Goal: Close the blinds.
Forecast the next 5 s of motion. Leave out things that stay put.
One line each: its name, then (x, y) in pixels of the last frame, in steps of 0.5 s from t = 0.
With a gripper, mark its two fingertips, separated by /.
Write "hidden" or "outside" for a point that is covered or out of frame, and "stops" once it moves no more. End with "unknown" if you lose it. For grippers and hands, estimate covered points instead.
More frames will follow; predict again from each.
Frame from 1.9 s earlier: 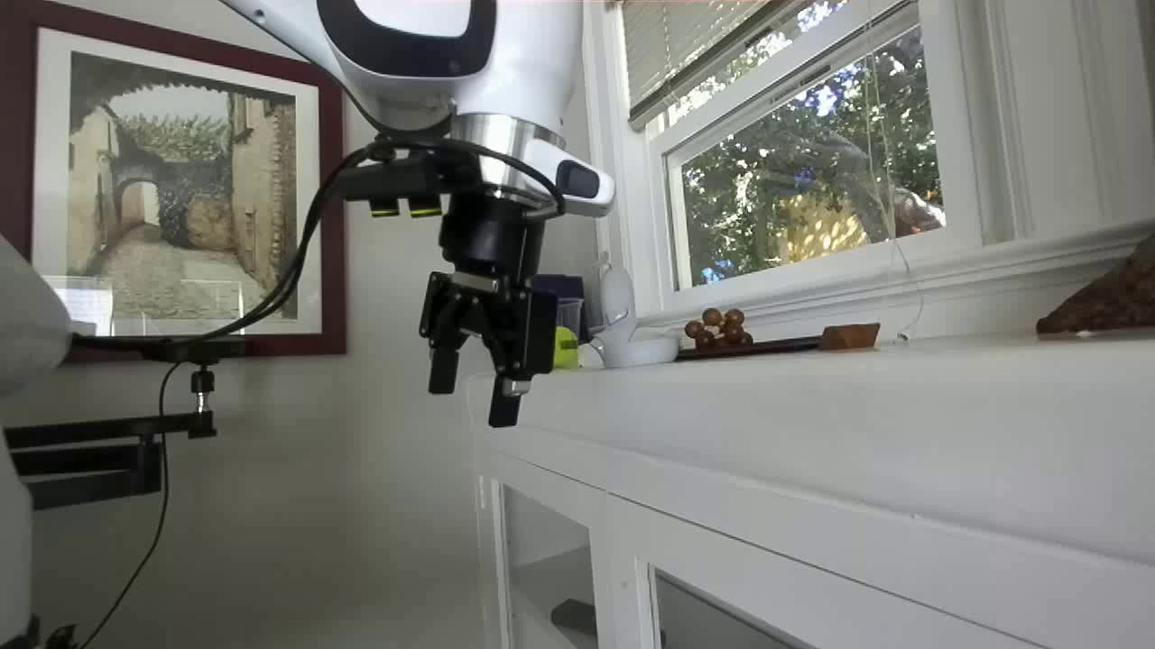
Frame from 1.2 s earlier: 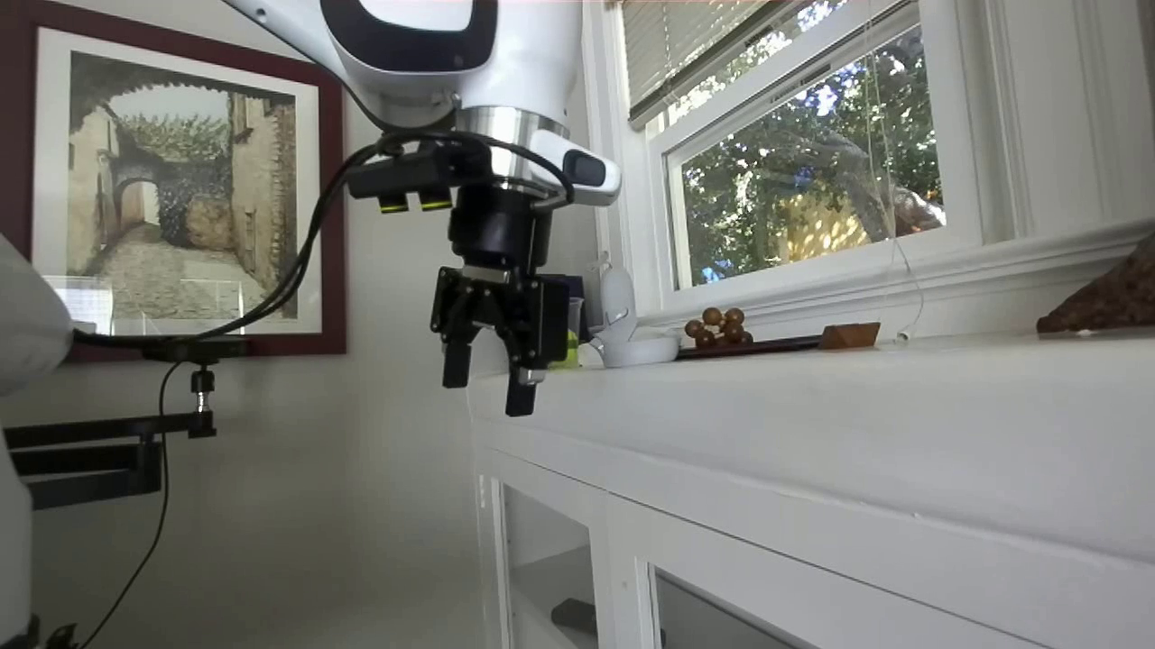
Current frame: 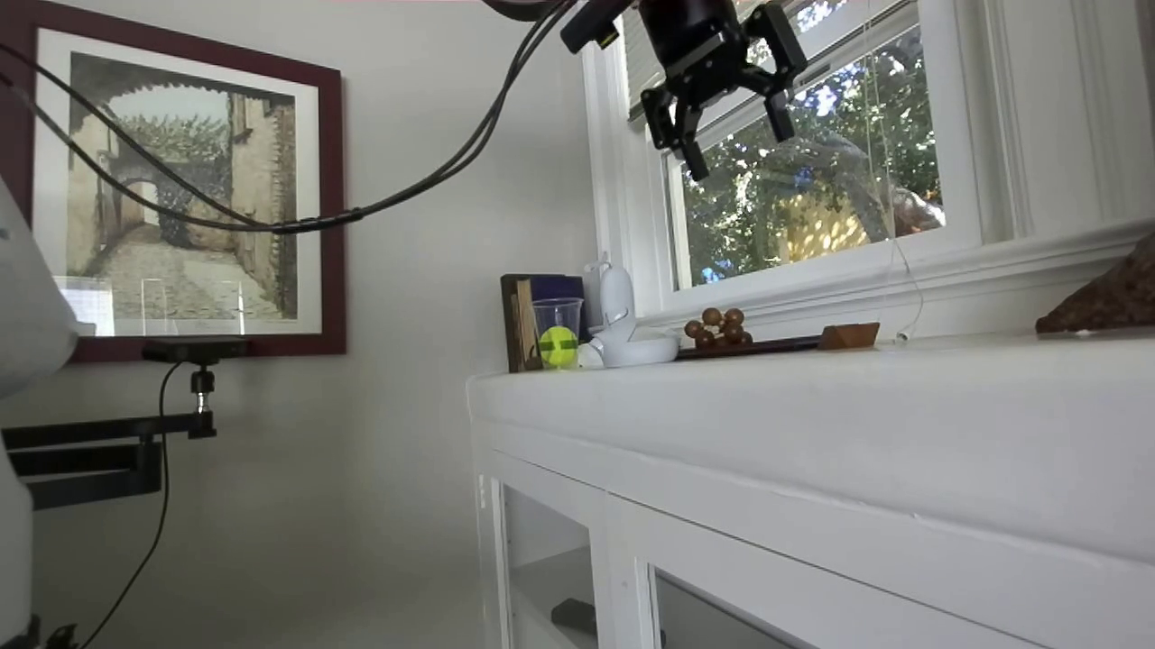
white pull cord with tassels: (884, 177) (884, 177) (884, 177) (884, 177) (884, 177) (884, 177) (884, 177) (879, 176) (868, 175) (858, 175) (812, 175)
gripper: (786, 141)/(707, 179) (846, 109)/(772, 151) (856, 58)/(787, 105) outside/(805, 45) outside/(809, 41) outside/(812, 39) outside/(834, 26) outside/(851, 20) (868, 2)/(867, 3) (856, 13)/(854, 14) (806, 42)/(805, 42)

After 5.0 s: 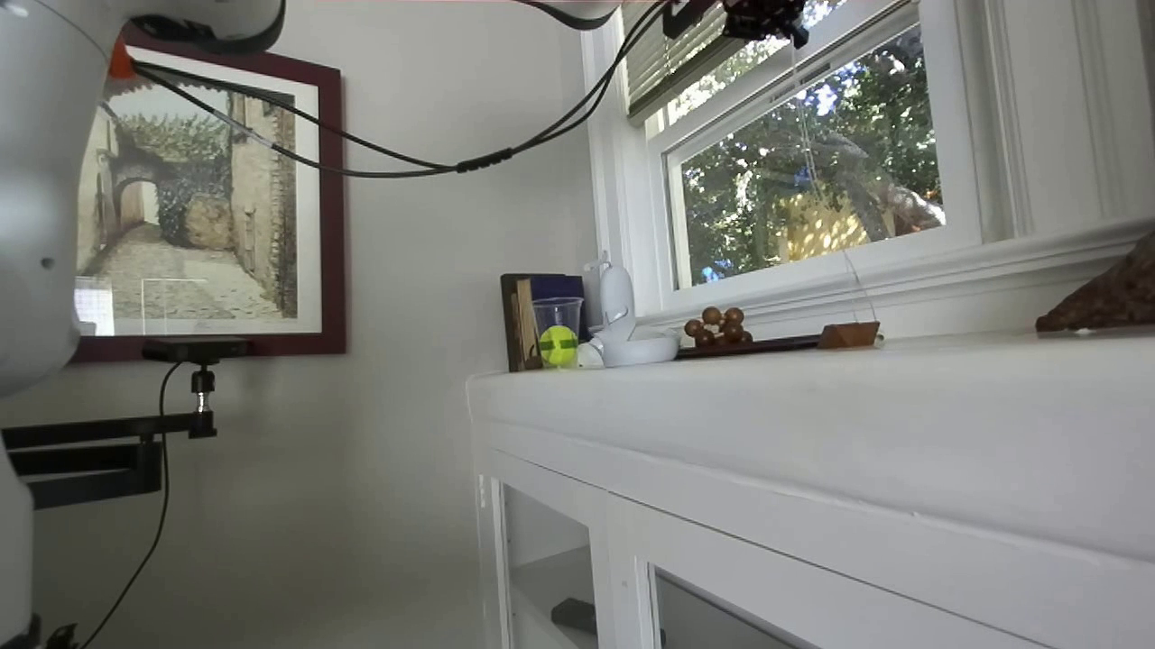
white slatted window blinds: (686, 43) (675, 37) (676, 37) (695, 48) (717, 55) (733, 58) (746, 61) stops
white pull cord with tassels: (812, 175) (778, 177) (768, 176) (781, 170) (791, 155) (867, 140) (836, 144) (855, 140) stops
gripper: (806, 42)/(805, 42) (740, 100)/(739, 101) (757, 77)/(756, 78) (770, 18)/(769, 18) outside outside outside outside outside outside outside/(732, 27)

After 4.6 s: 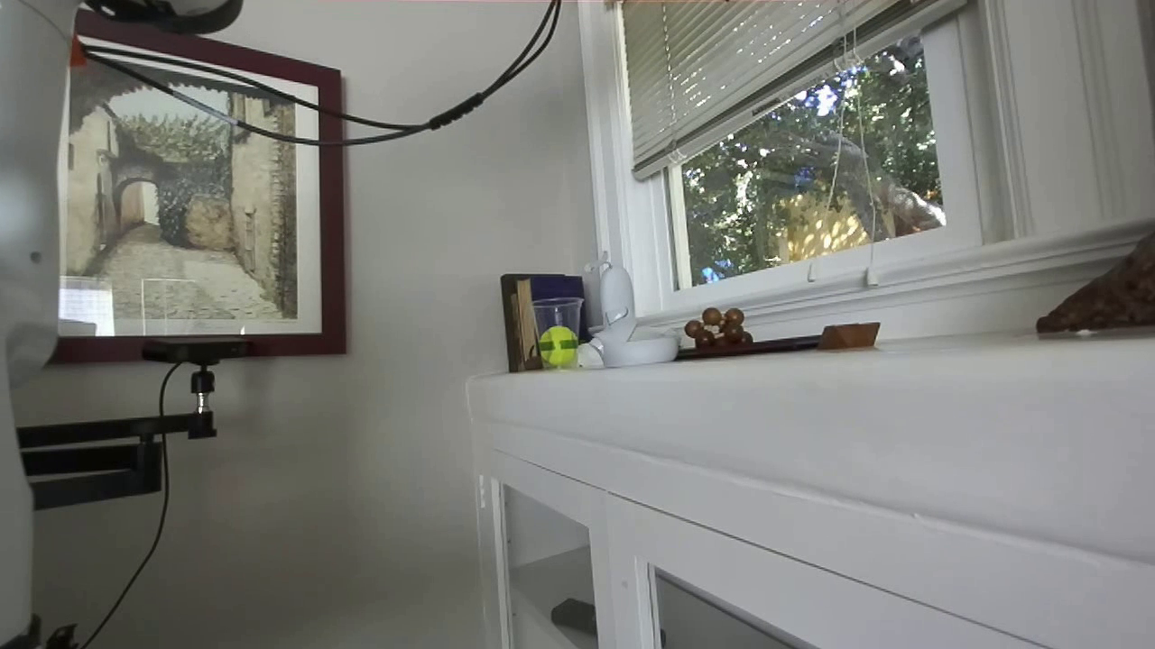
white pull cord with tassels: (852, 141) (852, 141) (852, 141) (852, 141) (852, 141) (852, 141) (852, 141) (850, 142) (847, 142) (831, 141) (781, 142)
gripper: outside outside/(730, 33) (782, 51)/(723, 104) (802, 113)/(740, 160) (838, 114)/(772, 163) (855, 111)/(790, 159) (867, 120)/(814, 158) (864, 132)/(839, 150) (853, 142)/(851, 143) (844, 142)/(843, 143) (778, 158)/(777, 158)

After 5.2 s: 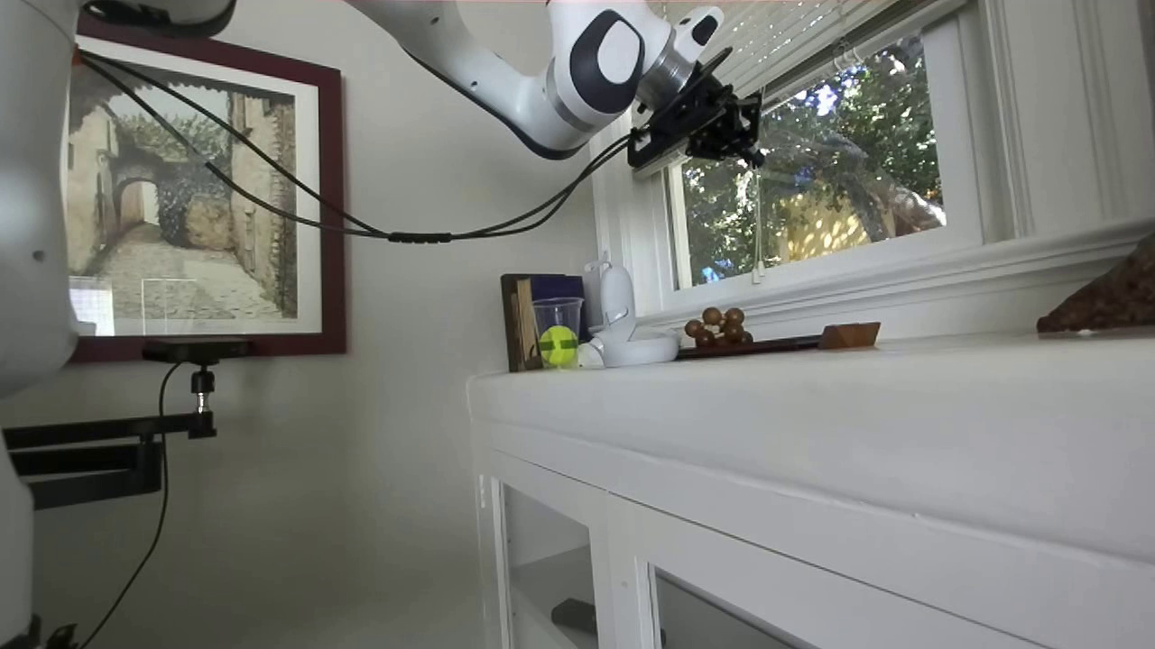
white slatted window blinds: (747, 61) (744, 60) (763, 69) (783, 83) (792, 94) (794, 100) (797, 106) (798, 108) (798, 107) (798, 107) (802, 119)
white pull cord with tassels: (756, 142) (732, 142) (745, 131) (772, 112) (790, 95) (803, 84) (816, 73) (806, 72) (782, 78) (757, 84) (770, 68)
gripper: (760, 163)/(759, 163) (730, 172)/(729, 172) (744, 154)/(743, 154) (775, 100)/(774, 100) (791, 57)/(790, 58) (808, 13)/(806, 14) outside (786, 35)/(785, 36) (762, 48)/(761, 49) (754, 58)/(753, 59) (768, 14)/(766, 14)

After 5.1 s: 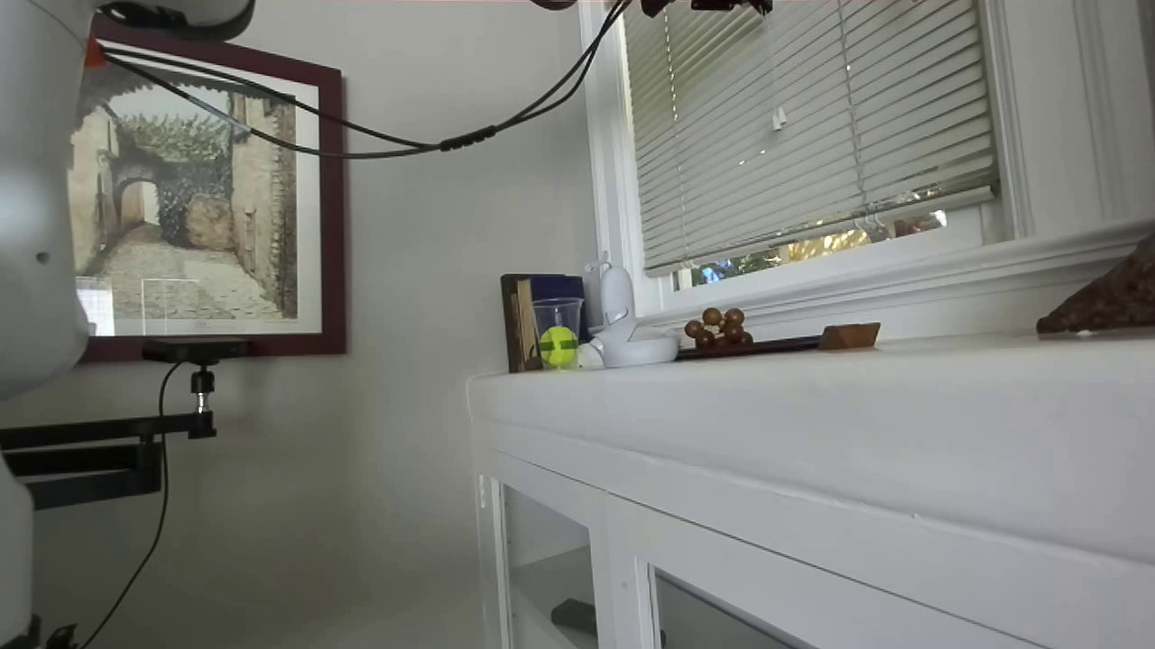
white pull cord with tassels: (772, 65) (794, 52) (807, 46) (790, 57) (768, 64) (765, 60) (782, 44) (808, 34) (843, 30) (889, 21) (888, 23)
gripper: (769, 8)/(768, 9) outside outside outside (763, 6)/(762, 7) (760, 5)/(759, 6) outside outside outside outside outside/(656, 25)

